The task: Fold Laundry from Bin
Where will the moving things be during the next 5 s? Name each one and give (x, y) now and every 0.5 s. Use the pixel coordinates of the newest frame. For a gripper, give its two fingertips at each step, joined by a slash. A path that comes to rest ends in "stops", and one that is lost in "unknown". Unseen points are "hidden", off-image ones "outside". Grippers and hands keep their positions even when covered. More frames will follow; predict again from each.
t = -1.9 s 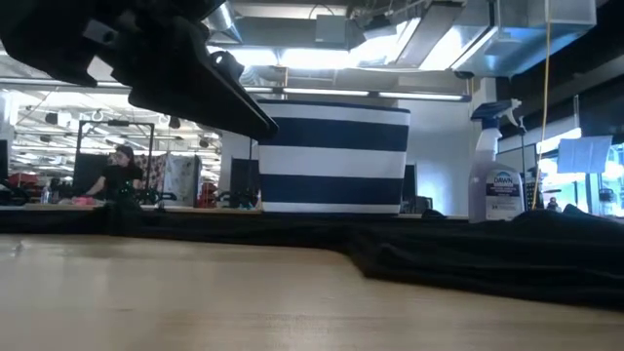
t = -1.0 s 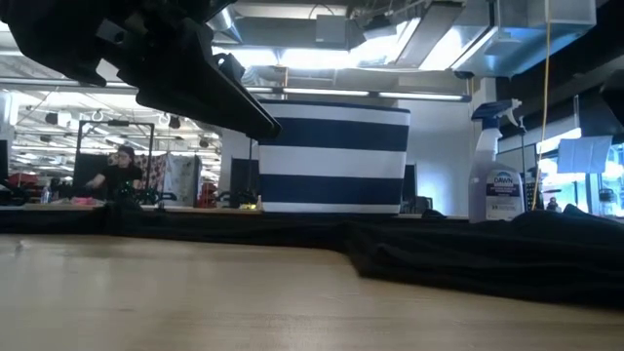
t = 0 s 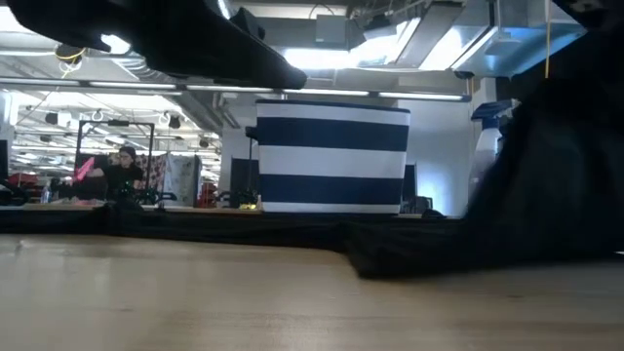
black pants: (458, 202) (434, 209) (409, 216) (392, 222) (385, 226) (385, 226) (385, 226) (388, 224) stops
robot's left gripper: (304, 82)/(290, 77) (305, 83)/(289, 77) (304, 82)/(289, 76) (303, 84)/(288, 78) (301, 93)/(288, 91) (295, 138)/(285, 142) (273, 167)/(263, 172) (278, 161)/(269, 166) (286, 152)/(279, 155) stops
robot's right gripper: (584, 113)/(582, 113) (523, 79)/(523, 79) (494, 146)/(494, 145) (489, 196)/(489, 191) (497, 155)/(502, 144) (555, 131)/(542, 127) (586, 176)/(562, 164) outside/(600, 204) outside/(562, 189) outside/(565, 174) (608, 235)/(553, 182)

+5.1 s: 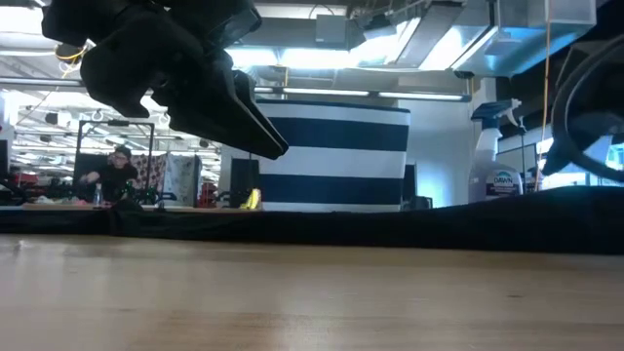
black pants: (392, 224) (392, 224) (399, 218) (417, 202) (428, 190) (425, 191) (422, 191) (423, 187) (425, 183) stops
robot's left gripper: (286, 152)/(279, 155) (285, 153)/(279, 155) (301, 132)/(297, 131) (387, 135)/(392, 141) (422, 118)/(440, 120) (419, 110)/(450, 102) (417, 113)/(448, 104) (417, 123)/(451, 113) (413, 123)/(447, 114) (423, 120)/(442, 115) (434, 128)/(435, 128)
robot's right gripper: (601, 226)/(548, 174) (607, 247)/(548, 191) (577, 232)/(556, 210) (514, 143)/(513, 141) (477, 116)/(477, 115) (476, 115)/(476, 115) (451, 115)/(451, 115) (435, 91)/(435, 90) (452, 98)/(451, 98) (450, 97)/(449, 97) (506, 104)/(495, 101)

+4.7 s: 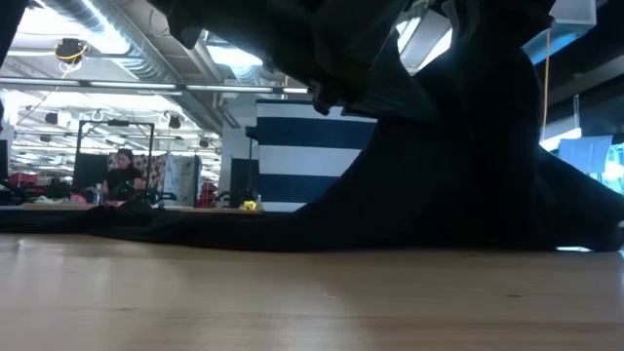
black pants: (426, 180) (425, 179) (424, 178) (427, 171) (423, 166) (405, 166) (409, 170) (419, 172) (424, 159) (375, 154) (309, 153)
robot's left gripper: (438, 117)/(440, 116) (432, 132)/(432, 132) (427, 141)/(427, 141) (438, 117)/(439, 117) (453, 87)/(454, 87) (466, 66)/(467, 66) (451, 75)/(452, 75) (432, 99)/(433, 99) (414, 103)/(415, 103) (408, 72)/(409, 71) (319, 24)/(320, 23)
robot's right gripper: (452, 97)/(449, 96) (537, 84)/(514, 76) outside/(600, 159) outside/(581, 204) (561, 218)/(547, 189) (515, 203)/(516, 183) (536, 232)/(539, 207) (593, 225)/(592, 223) (590, 139)/(590, 139) (510, 85)/(510, 85) (402, 34)/(402, 34)

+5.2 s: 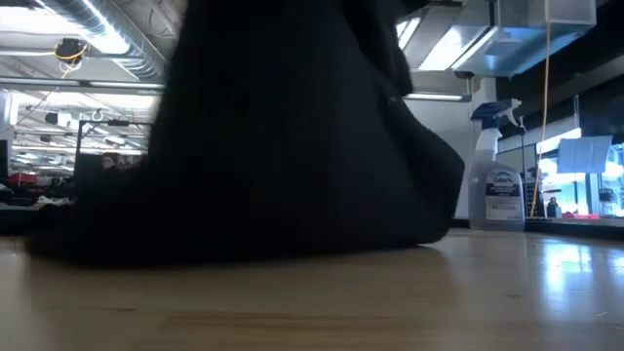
black pants: (275, 156) (200, 151) (180, 146) (159, 174) (154, 206) (156, 223) stops
robot's left gripper: outside outside outside (21, 48)/(21, 46) outside outside (23, 98)/(13, 92) (150, 130)/(141, 122) (144, 154)/(121, 152) (123, 119)/(16, 85) (146, 177)/(15, 177)
robot's right gripper: (364, 35)/(364, 35) (318, 14)/(318, 14) (277, 20)/(277, 20) (266, 81)/(266, 81) (243, 134)/(243, 133) (241, 119)/(245, 110) (324, 154)/(311, 151) (383, 213)/(355, 192) (392, 233)/(346, 194) (385, 269)/(334, 216) (376, 264)/(336, 221)

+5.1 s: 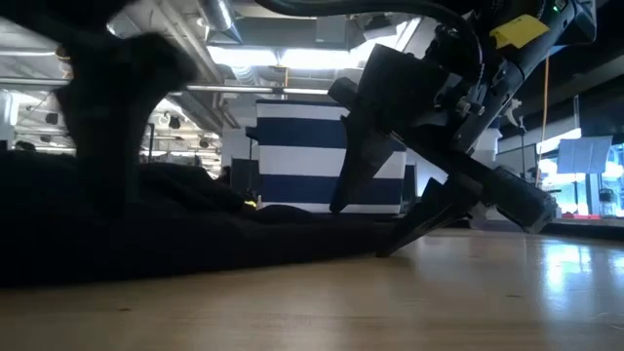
black pants: (156, 225) (156, 225) (156, 218) (157, 215) (160, 216) (160, 213) (158, 211) (165, 210) (175, 209) (216, 128) (200, 137)
robot's left gripper: (108, 220)/outside (82, 238)/outside (130, 152)/(69, 160) (111, 157)/(57, 160) (147, 173)/(110, 196) (90, 209)/(20, 263) (100, 183)/(32, 230) (89, 217)/(36, 271) (56, 228)/(48, 233) outside outside
robot's right gripper: (373, 262)/(334, 219) (357, 245)/(353, 240) (357, 195)/(356, 194) (356, 161)/(355, 161) (351, 167)/(351, 167) (350, 170)/(350, 170) (351, 171)/(350, 171) (351, 171)/(351, 171) (422, 195)/(422, 195) (456, 59)/(456, 59) outside

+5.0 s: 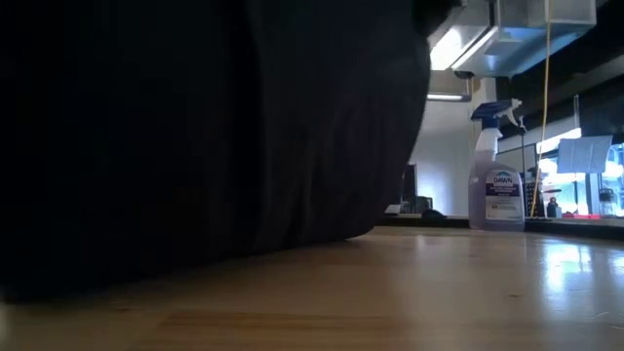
black pants: (200, 137) (196, 133) (231, 146) (313, 166) (337, 174) (262, 179) (219, 197) (207, 212) (195, 226) (190, 232) (190, 232)
robot's left gripper: outside outside outside outside outside (193, 41)/(196, 41) (100, 149)/(103, 151) (47, 165)/(69, 185) (42, 161)/(60, 192) (114, 79)/(139, 83) (181, 111)/(208, 122)
robot's right gripper: outside (358, 1)/(358, 1) (399, 17)/(399, 17) (481, 21)/(481, 21) (412, 13)/(412, 13) (349, 73)/(349, 73) (309, 124)/(309, 124) (298, 146)/(297, 143) (306, 134)/(304, 122) (319, 144)/(313, 133) (299, 148)/(296, 143)

